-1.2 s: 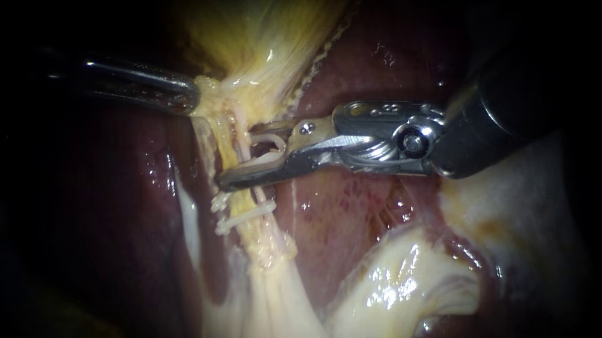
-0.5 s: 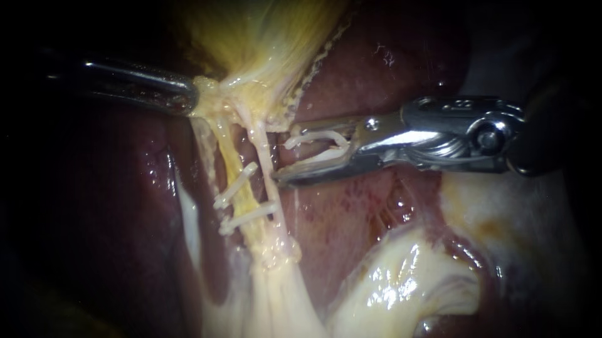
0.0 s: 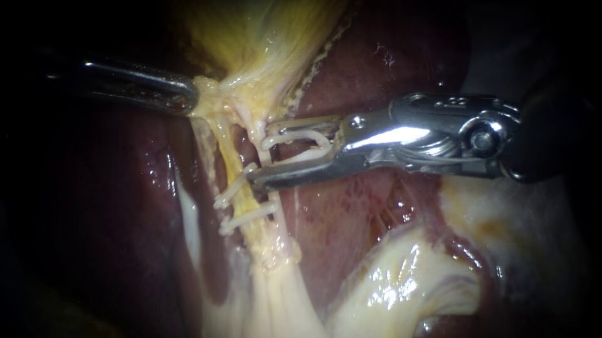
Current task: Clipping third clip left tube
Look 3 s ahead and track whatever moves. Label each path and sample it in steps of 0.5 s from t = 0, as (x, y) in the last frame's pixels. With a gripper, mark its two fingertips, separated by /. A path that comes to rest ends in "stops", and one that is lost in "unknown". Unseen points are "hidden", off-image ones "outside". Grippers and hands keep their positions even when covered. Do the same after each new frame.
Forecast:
white surgical clip: (296, 152) (271, 155) (260, 157) (249, 160) (229, 152) (216, 146) (216, 141)
right gripper: (250, 179)/(264, 131) (226, 185)/(241, 138) (217, 187)/(231, 140) (208, 188)/(220, 143) (187, 181)/(196, 139) (174, 164)/(179, 140) (174, 155)/(178, 140)

